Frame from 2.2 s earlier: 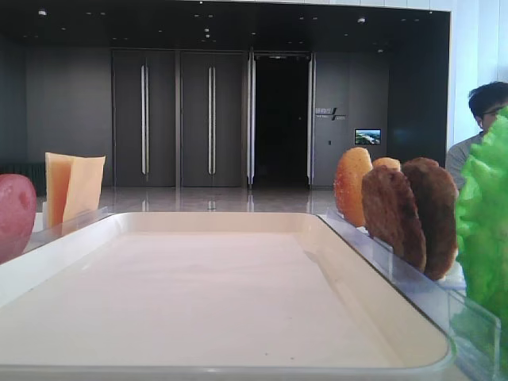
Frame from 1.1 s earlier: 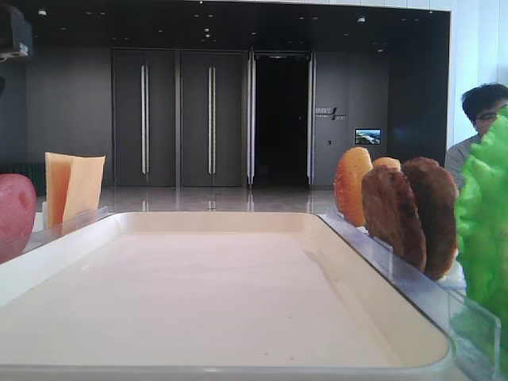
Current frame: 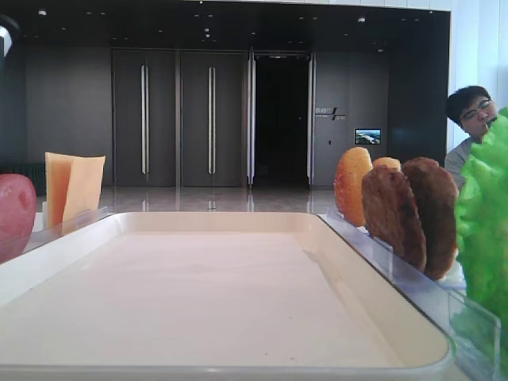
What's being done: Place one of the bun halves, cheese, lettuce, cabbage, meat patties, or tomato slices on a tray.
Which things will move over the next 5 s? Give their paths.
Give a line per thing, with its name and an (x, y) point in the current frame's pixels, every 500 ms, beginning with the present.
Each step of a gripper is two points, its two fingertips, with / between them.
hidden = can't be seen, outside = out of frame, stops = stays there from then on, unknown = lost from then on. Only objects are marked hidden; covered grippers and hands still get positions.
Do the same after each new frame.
bun half with pale cut face: hidden hidden hidden hidden hidden (171, 35) (157, 140) (161, 221) (177, 229) (172, 235) (167, 242)
black gripper: outside outside outside outside outside outside (149, 101)/(115, 132) (157, 184)/(117, 209) (171, 196)/(133, 217) (168, 203)/(129, 223) (164, 210)/(126, 229)

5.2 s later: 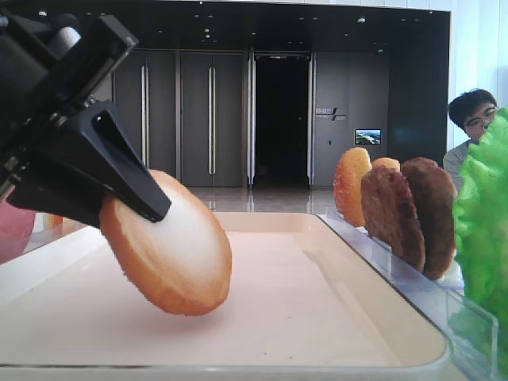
bun half with pale cut face: (166, 244) (178, 256) (168, 263) (161, 280) (154, 297) (150, 307) stops
black gripper: (163, 212)/(125, 231) (174, 224)/(136, 243) (183, 218)/(121, 278) (149, 173)/(84, 234) (116, 128)/(47, 190) (97, 103)/(26, 165) outside outside outside outside outside

